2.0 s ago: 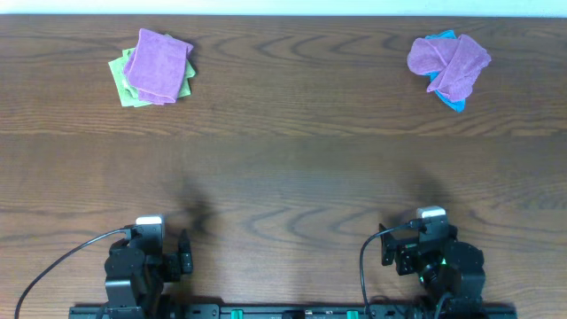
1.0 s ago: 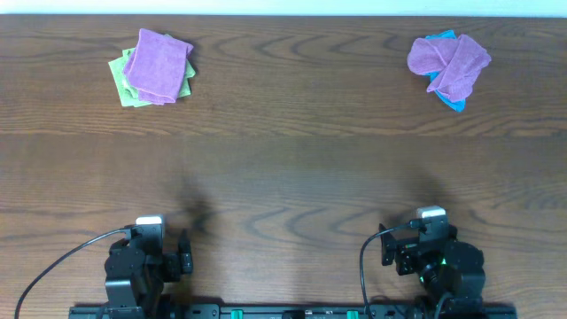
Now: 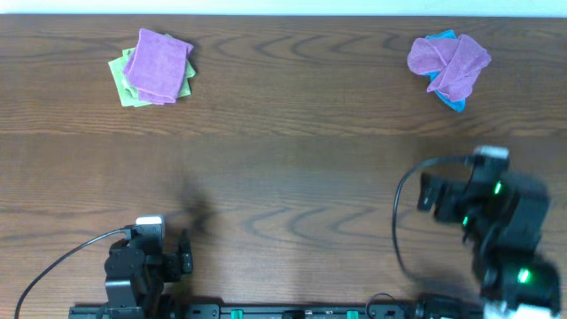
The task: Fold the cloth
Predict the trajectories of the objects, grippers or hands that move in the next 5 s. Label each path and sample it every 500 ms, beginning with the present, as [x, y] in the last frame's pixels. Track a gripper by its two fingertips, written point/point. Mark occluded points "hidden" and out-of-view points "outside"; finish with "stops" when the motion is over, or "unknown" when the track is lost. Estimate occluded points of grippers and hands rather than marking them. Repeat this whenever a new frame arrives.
purple cloth: [450, 65] [450, 65] [450, 65] [450, 65] [449, 65] [446, 65] [427, 70] [340, 120] [321, 188] [326, 214] [288, 158]
robot's right gripper: [425, 169]/[475, 176] [456, 85]/[505, 96] [457, 53]/[500, 62] [444, 66]/[478, 75] [447, 69]/[468, 76] [460, 66]/[460, 66] [450, 49]/[450, 49] [359, 94]/[359, 94] [336, 167]/[336, 167] [340, 200]/[340, 200] [274, 145]/[306, 119]

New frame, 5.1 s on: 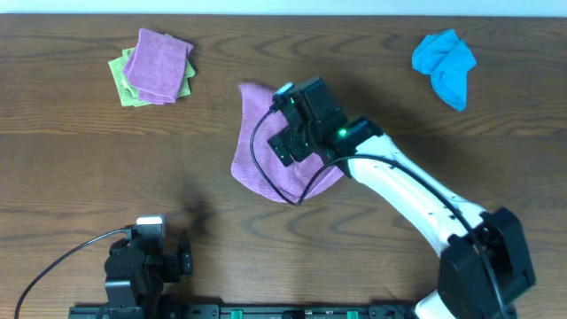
purple cloth: [281, 147] [282, 148] [282, 148] [282, 148] [282, 148] [283, 144] [287, 144] [291, 144] stops
robot's left gripper: [139, 233]/[184, 233] [157, 216]/[201, 222] [176, 184]/[216, 189] [235, 185]/[264, 186] [248, 181]/[275, 180] [244, 175]/[274, 175] [264, 171]/[293, 171] [267, 177]/[296, 177] [266, 179]/[295, 181] [264, 181]/[294, 182] [251, 170]/[285, 174]
robot's right gripper: [274, 142]/[308, 116] [299, 172]/[341, 160] [309, 173]/[346, 163] [321, 159]/[357, 149] [325, 162]/[344, 156] [333, 146]/[339, 143] [335, 145]/[341, 143] [342, 132]/[345, 131] [363, 127]/[389, 121] [348, 139]/[389, 137] [336, 163]/[371, 171]

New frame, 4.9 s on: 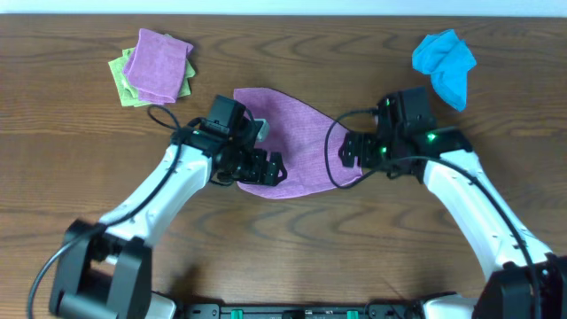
robot's left gripper: [253, 172]/[286, 175] [234, 180]/[269, 179] [231, 182]/[264, 177] [235, 189]/[265, 181] [240, 183]/[268, 172] [260, 183]/[274, 177] [269, 183]/[270, 183] [267, 189]/[268, 188] [264, 188]/[264, 188] [260, 187]/[260, 186] [256, 150]/[256, 149]
robot's right gripper: [339, 154]/[377, 161] [335, 183]/[368, 191] [337, 189]/[368, 195] [335, 190]/[365, 196] [335, 192]/[363, 197] [336, 196]/[365, 202] [340, 191]/[372, 199] [339, 186]/[365, 195] [340, 176]/[360, 184] [356, 182]/[356, 182] [355, 155]/[355, 155]

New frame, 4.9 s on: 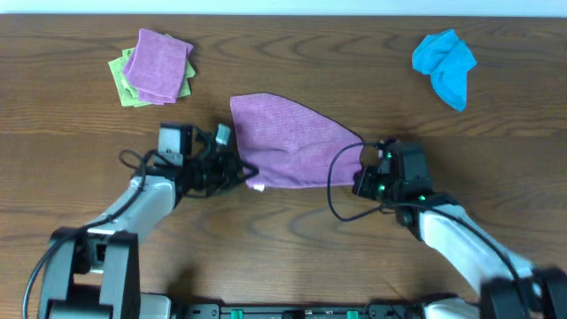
purple cloth: [291, 145] [296, 107] [298, 60] [300, 74] [286, 108] [286, 147] [288, 159] [286, 149] [282, 140] stops
robot's left gripper: [257, 169]/[257, 169] [247, 81]/[247, 81] [250, 21]/[251, 21] [245, 81]/[246, 81] [229, 126]/[230, 126] [234, 187]/[234, 187] [237, 202]/[238, 202] [233, 162]/[233, 162] [229, 127]/[229, 127] [230, 119]/[230, 119] [228, 127]/[232, 125]
robot's right gripper: [355, 173]/[355, 173] [356, 94]/[356, 94] [371, 32]/[371, 32] [365, 82]/[365, 82] [344, 136]/[344, 136] [351, 190]/[351, 190] [353, 187]/[353, 187] [347, 155]/[347, 155] [343, 136]/[343, 136] [341, 134]/[341, 134] [345, 136]/[346, 136]

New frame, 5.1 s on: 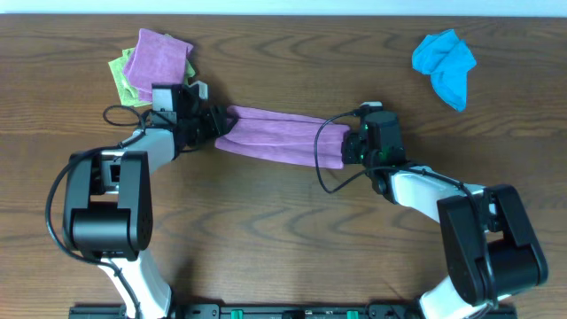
purple cloth: [282, 136] [276, 136] [276, 134] [275, 133] stops
robot's left gripper: [222, 125]/[235, 119] [215, 122]/[237, 112] [224, 116]/[226, 115] [225, 103]/[225, 102] [226, 98]/[227, 98] [219, 97]/[224, 95] [206, 105]/[232, 96] [213, 90]/[214, 90] [234, 119]/[235, 119] [227, 122]/[228, 122] [228, 123]/[229, 123]
robot's right gripper: [345, 135]/[354, 135] [342, 127]/[362, 127] [341, 131]/[361, 131] [343, 140]/[361, 140] [343, 140]/[361, 140] [343, 140]/[361, 140] [340, 144]/[358, 144] [337, 152]/[354, 158] [331, 152]/[347, 162] [325, 152]/[341, 163] [324, 146]/[342, 158]

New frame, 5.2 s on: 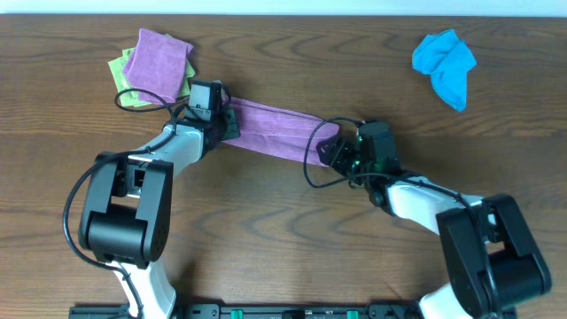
purple cloth: [272, 130] [274, 128] [275, 125] [276, 125] [278, 128] [277, 128] [269, 127] [259, 125] [252, 124] stops
robot's left gripper: [229, 124]/[230, 123] [231, 125]/[232, 124] [231, 126]/[232, 126] [231, 128]/[232, 128] [233, 130]/[234, 130] [235, 131]/[235, 131] [236, 131]/[236, 131] [236, 131]/[237, 131] [238, 125]/[238, 125] [219, 102]/[220, 102] [201, 98]/[202, 98]
robot's right gripper: [317, 146]/[335, 158] [313, 138]/[330, 151] [315, 127]/[328, 138] [326, 134]/[326, 134] [328, 135]/[328, 135] [327, 127]/[327, 127] [311, 115]/[311, 115] [281, 111]/[281, 111] [264, 109]/[264, 109] [254, 122]/[254, 122] [249, 124]/[249, 124]

